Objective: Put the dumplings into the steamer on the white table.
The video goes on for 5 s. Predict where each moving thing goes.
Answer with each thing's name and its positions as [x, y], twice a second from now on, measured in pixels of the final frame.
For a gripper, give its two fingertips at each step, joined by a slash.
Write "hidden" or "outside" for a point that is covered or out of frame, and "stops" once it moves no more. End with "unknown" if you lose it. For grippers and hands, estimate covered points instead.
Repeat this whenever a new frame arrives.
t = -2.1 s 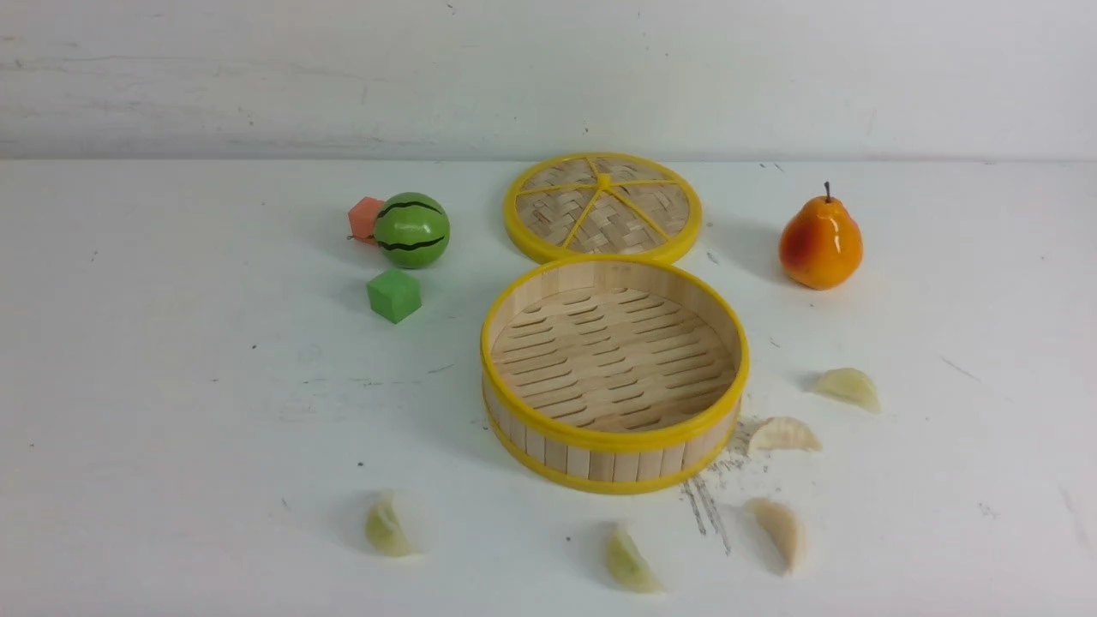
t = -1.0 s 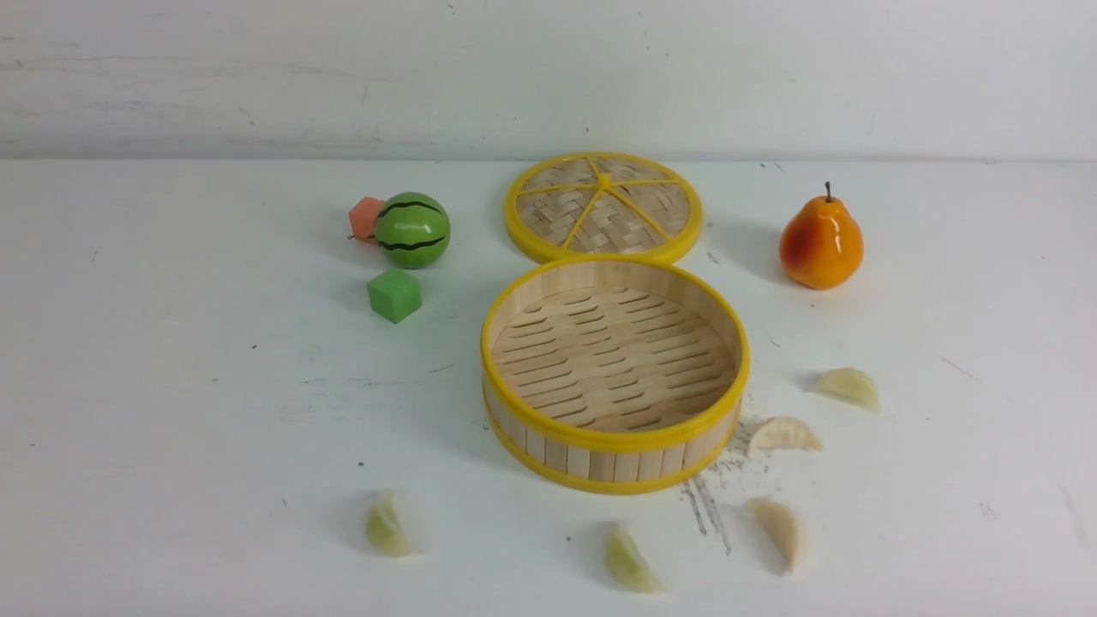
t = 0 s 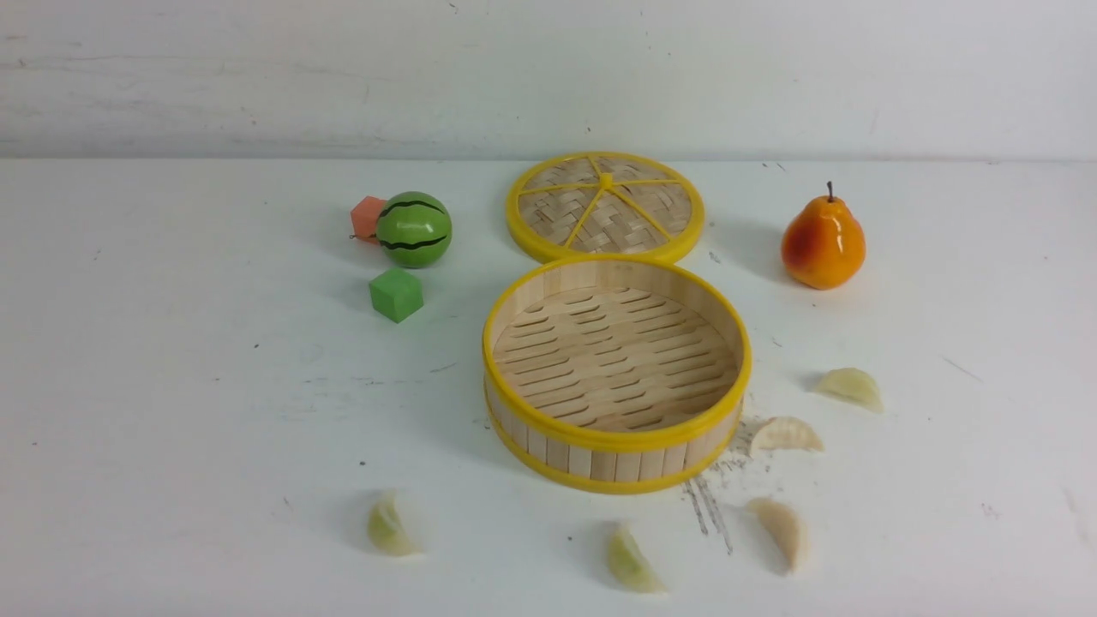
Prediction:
pale green dumpling: [391, 526] [391, 526] [391, 526] [391, 526] [391, 526] [391, 527] [411, 487] [503, 324] [583, 325] [631, 329] [633, 329]
orange cube: [372, 219] [372, 219] [357, 224] [338, 229] [322, 233] stops
robot's left gripper: outside outside outside [21, 561]/[22, 561] [149, 515]/[150, 515] [329, 510]/[420, 507] [386, 533]/[431, 531] [532, 266]/[562, 267] [639, 311]/[664, 312] [608, 317]/[670, 320] [635, 101]/[718, 87]
robot's right gripper: outside outside outside outside [958, 477]/[959, 476] [940, 495]/[941, 494] [940, 493]/[942, 492] [940, 487]/[943, 485] [938, 485]/[943, 481] [933, 481]/[940, 476] [953, 488]/[962, 481]

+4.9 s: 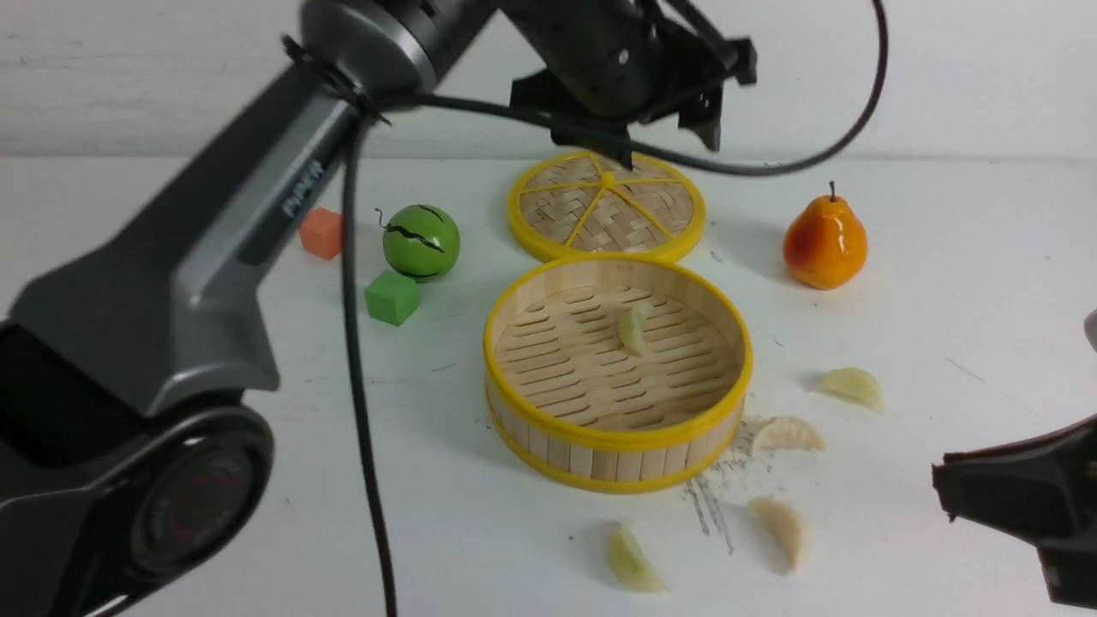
pale green dumpling: [633, 560] [633, 560] [636, 560] [635, 537] [617, 453] [571, 307] [576, 331] stops
cream dumpling: [780, 531] [780, 531] [780, 531] [780, 531] [780, 531] [780, 531] [780, 531] [781, 531] [773, 515] [722, 434] [605, 355]
robot's left gripper: [636, 137]/[717, 124] [589, 320]/[677, 343] [567, 531]/[646, 542] [604, 565]/[665, 570] [627, 436]/[659, 443] [557, 319]/[582, 321] [556, 320]/[611, 326] [492, 124]/[524, 131] [316, 279]/[316, 279] [156, 446]/[156, 446] [23, 505]/[23, 505]
robot's right gripper: [938, 487]/[946, 481] [1071, 509]/[1083, 501] [1055, 533]/[1067, 522] [1060, 538]/[1074, 523] [1061, 527]/[1076, 511] [1053, 512]/[1070, 496] [971, 543]/[989, 531] [855, 503]/[884, 490] [769, 522]/[819, 500] [780, 524]/[802, 514] [572, 348]/[593, 336]

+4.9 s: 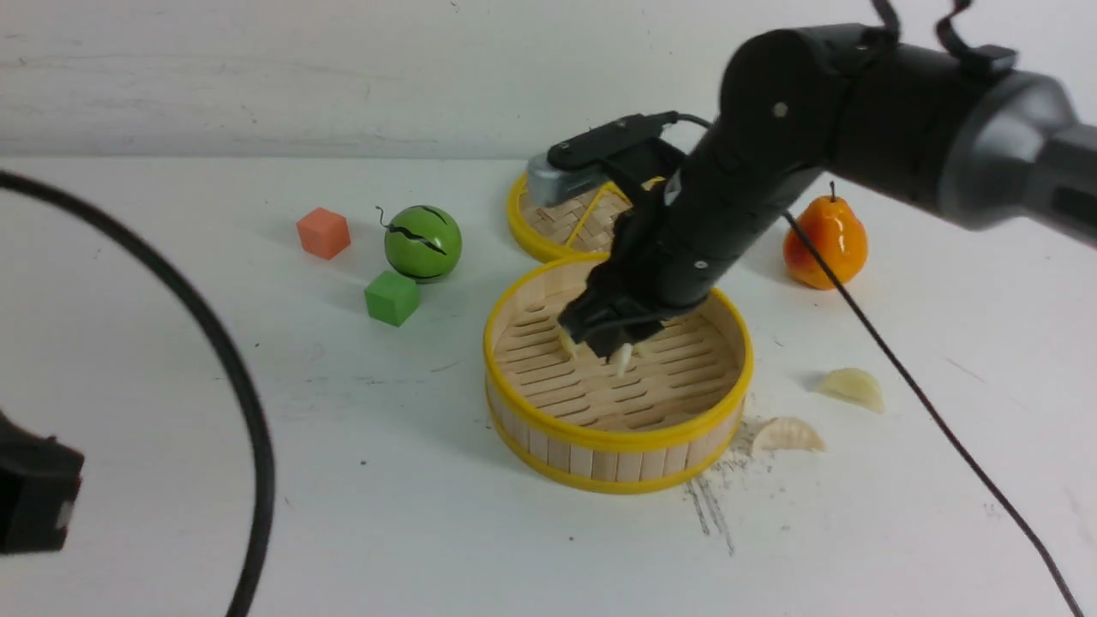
cream dumpling: [614, 348] [568, 384] [556, 390] [553, 389] [550, 387] stops
cream dumpling: [785, 435] [785, 435] [786, 435] [788, 435] [790, 435] [689, 341] [634, 377] [610, 391] stops
pale green dumpling: [848, 387] [848, 387] [848, 387] [848, 387] [848, 387] [848, 387] [848, 387] [848, 387] [849, 388] [850, 391] [727, 359]
robot's left gripper: [51, 469]/[51, 469] outside outside outside outside outside outside outside outside outside outside
robot's right gripper: [596, 343]/[617, 330] [549, 393]/[577, 380] [692, 329]/[740, 292] [802, 427]/[819, 386] [788, 447]/[792, 429] [698, 350]/[710, 330] [618, 385]/[636, 374] [664, 372]/[715, 333] [846, 376]/[896, 342] [839, 394]/[858, 378] [716, 326]/[738, 307]

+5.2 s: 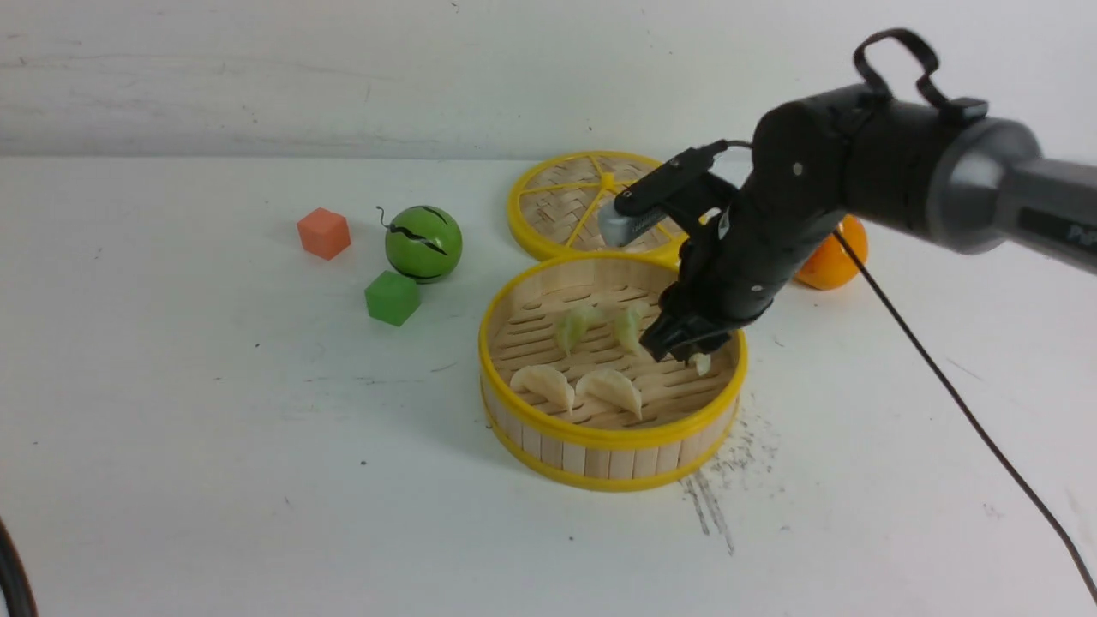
robot's right gripper: [674, 350]/[697, 332] [661, 368]/[698, 347] [756, 227]/[769, 220] [933, 220]/[934, 219] outside outside outside outside outside stops

